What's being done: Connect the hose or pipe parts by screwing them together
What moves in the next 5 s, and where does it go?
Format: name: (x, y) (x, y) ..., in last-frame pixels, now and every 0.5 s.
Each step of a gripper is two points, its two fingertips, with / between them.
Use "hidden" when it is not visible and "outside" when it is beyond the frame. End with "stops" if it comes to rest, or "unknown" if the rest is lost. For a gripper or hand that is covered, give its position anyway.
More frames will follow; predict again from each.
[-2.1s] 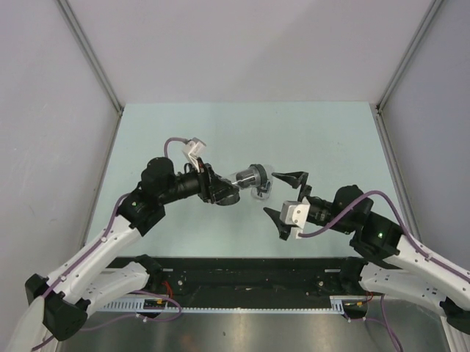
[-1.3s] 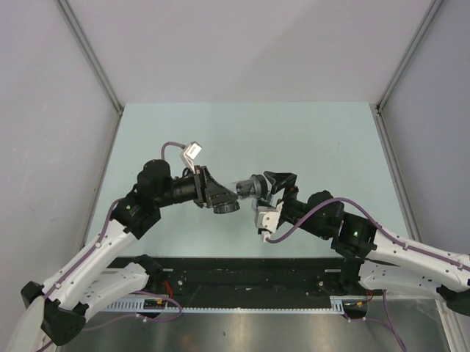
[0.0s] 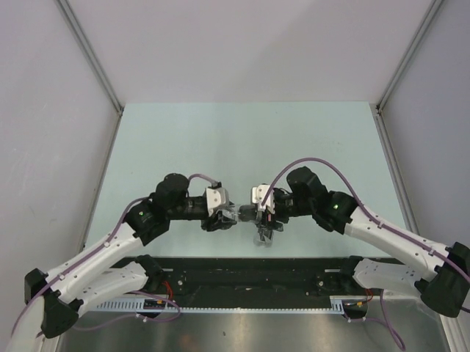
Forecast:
clear tee pipe with gray collars: (238, 214) (241, 213) (242, 206) (240, 202) (240, 202) (238, 202) (240, 209) (241, 209) (235, 203) (232, 202) (231, 205)
clear elbow pipe: (264, 227) (263, 220) (266, 212) (265, 203) (267, 202) (264, 205) (264, 215) (264, 212) (262, 206) stops
robot's left gripper: (235, 207)/(237, 221) (238, 206)/(239, 221) (232, 199)/(238, 208) (233, 203)/(237, 201) (238, 207)/(241, 204) (236, 200)/(240, 205) (238, 207)/(239, 222) (234, 205)/(238, 218) (226, 199)/(231, 202) (229, 205)/(232, 203) (230, 207)/(232, 207)
robot's right gripper: (257, 224)/(256, 204) (259, 226)/(261, 202) (270, 204)/(281, 171) (260, 210)/(265, 180) (259, 207)/(262, 184) (256, 208)/(259, 185) (257, 226)/(258, 206) (260, 219)/(264, 187) (257, 208)/(268, 176) (255, 213)/(259, 184) (252, 213)/(254, 191)

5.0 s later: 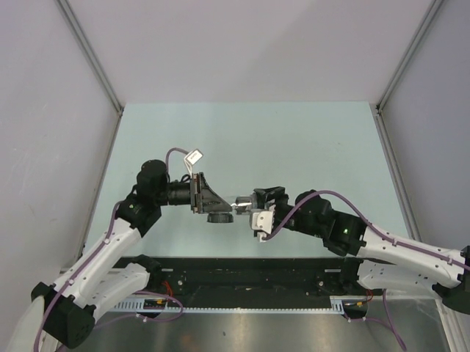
clear tee pipe with gray collars: (231, 205) (236, 218) (242, 219) (235, 206) (230, 193) (229, 200) (228, 209) (233, 212) (230, 195) (233, 195) (235, 197)
clear elbow pipe: (261, 207) (258, 228) (264, 225) (258, 212) (257, 197) (258, 202) (252, 217) (257, 221) (252, 200) (259, 201) (263, 202)
robot's left gripper: (230, 207)/(232, 208) (235, 213)/(236, 228) (237, 211)/(237, 227) (228, 198)/(234, 208) (225, 194)/(228, 192) (226, 200)/(229, 197) (225, 201)/(228, 212) (231, 204)/(231, 219) (221, 189)/(227, 198) (226, 193)/(230, 190) (232, 200)/(235, 194)
robot's right gripper: (252, 213)/(253, 191) (252, 236)/(251, 214) (257, 235)/(258, 206) (259, 205)/(273, 175) (253, 212)/(260, 181) (248, 205)/(253, 183) (244, 222)/(247, 200) (252, 230)/(252, 209) (262, 204)/(275, 175) (253, 208)/(261, 177) (253, 204)/(256, 186)

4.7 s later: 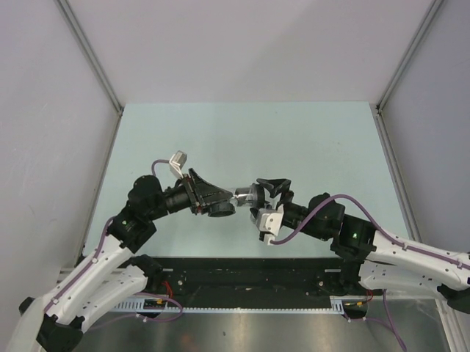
clear tee pipe with gray collars: (234, 199) (236, 196) (235, 206) (235, 205) (235, 199) (235, 201) (234, 202) (234, 212) (236, 204) (237, 192) (235, 195)
clear elbow pipe: (262, 202) (264, 201) (256, 215) (254, 214) (257, 205) (262, 206) (262, 206) (257, 224) (258, 213) (262, 198) (262, 200)
robot's left gripper: (229, 198)/(232, 193) (236, 196)/(240, 194) (233, 197)/(236, 209) (232, 201)/(235, 214) (227, 193)/(233, 197) (232, 200)/(235, 196) (234, 197)/(238, 200) (233, 203)/(234, 219) (235, 199)/(237, 215) (231, 181)/(236, 187) (234, 195)/(236, 194)
robot's right gripper: (251, 207)/(257, 180) (255, 206)/(259, 185) (249, 217)/(251, 196) (249, 226)/(253, 196) (253, 215)/(262, 183) (250, 210)/(259, 182) (249, 209)/(256, 187) (244, 227)/(246, 205) (253, 213)/(263, 183) (254, 209)/(265, 177) (253, 205)/(259, 184)

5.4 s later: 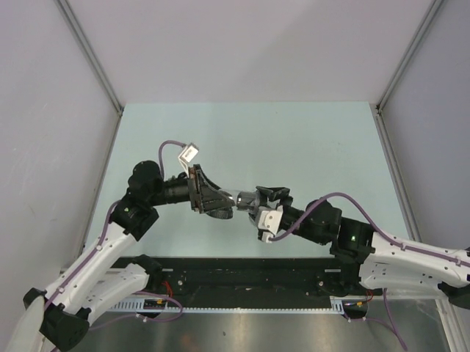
clear tee pipe with gray collars: (234, 202) (234, 201) (234, 200) (234, 199) (236, 203) (237, 208) (238, 216) (237, 209) (236, 201) (238, 204) (237, 211)
clear elbow pipe: (261, 207) (259, 206) (257, 205) (260, 203) (266, 209) (264, 215) (262, 228) (260, 217) (261, 205) (267, 210) (262, 220)
robot's left gripper: (232, 196)/(234, 201) (230, 207)/(230, 223) (227, 197)/(231, 211) (228, 194)/(232, 194) (233, 206)/(235, 200) (237, 205)/(241, 205) (237, 211)/(237, 226) (232, 200)/(235, 214) (232, 194)/(237, 196) (235, 204)/(238, 200) (232, 198)/(235, 207)
robot's right gripper: (249, 212)/(255, 189) (248, 231)/(247, 211) (260, 215)/(268, 187) (268, 216)/(277, 186) (256, 212)/(260, 190) (257, 217)/(261, 196) (255, 237)/(254, 219) (262, 222)/(269, 193) (261, 222)/(268, 190) (255, 212)/(258, 193) (249, 216)/(253, 193)

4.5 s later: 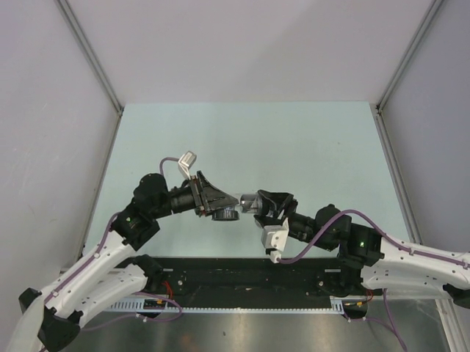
clear tee pipe with gray collars: (238, 204) (237, 212) (237, 219) (237, 209) (236, 206) (235, 210) (234, 217) (236, 216) (238, 213) stops
clear elbow pipe: (267, 210) (262, 221) (257, 230) (258, 215) (263, 212) (264, 218) (259, 228) (261, 226) (265, 219) (268, 213) (266, 215)
robot's left gripper: (235, 204)/(238, 201) (231, 198)/(235, 208) (235, 209)/(235, 225) (232, 198)/(235, 212) (232, 198)/(236, 201) (234, 206)/(236, 204) (231, 205)/(233, 219) (236, 208)/(236, 224) (231, 199)/(236, 210) (237, 207)/(240, 207) (239, 212)/(242, 209)
robot's right gripper: (255, 211)/(257, 194) (249, 216)/(252, 194) (250, 228)/(250, 210) (262, 214)/(270, 183) (258, 226)/(265, 194) (253, 216)/(257, 196) (247, 227)/(249, 204) (255, 229)/(254, 211) (268, 209)/(279, 179) (264, 220)/(271, 187) (259, 216)/(261, 197)

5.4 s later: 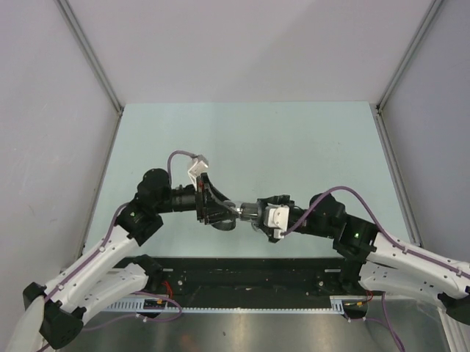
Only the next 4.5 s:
clear tee pipe with gray collars: (236, 212) (239, 211) (239, 204) (241, 211) (242, 217) (240, 217) (240, 216) (242, 208) (243, 208) (245, 219)
clear elbow pipe: (264, 216) (266, 220) (266, 208) (269, 214) (272, 221) (270, 224) (269, 228) (270, 213) (271, 208) (273, 222)
robot's left gripper: (236, 205)/(239, 213) (237, 206)/(237, 222) (235, 198)/(238, 213) (237, 202)/(241, 206) (240, 220)/(242, 217) (239, 208)/(240, 216) (239, 211)/(239, 226) (238, 203)/(240, 217) (240, 205)/(243, 209) (243, 220)/(245, 218)
robot's right gripper: (254, 223)/(257, 201) (254, 228)/(253, 212) (265, 209)/(273, 183) (274, 218)/(281, 185) (263, 226)/(262, 200) (258, 225)/(259, 204) (257, 228)/(258, 212) (264, 215)/(270, 188) (275, 215)/(282, 182) (264, 231)/(263, 200)

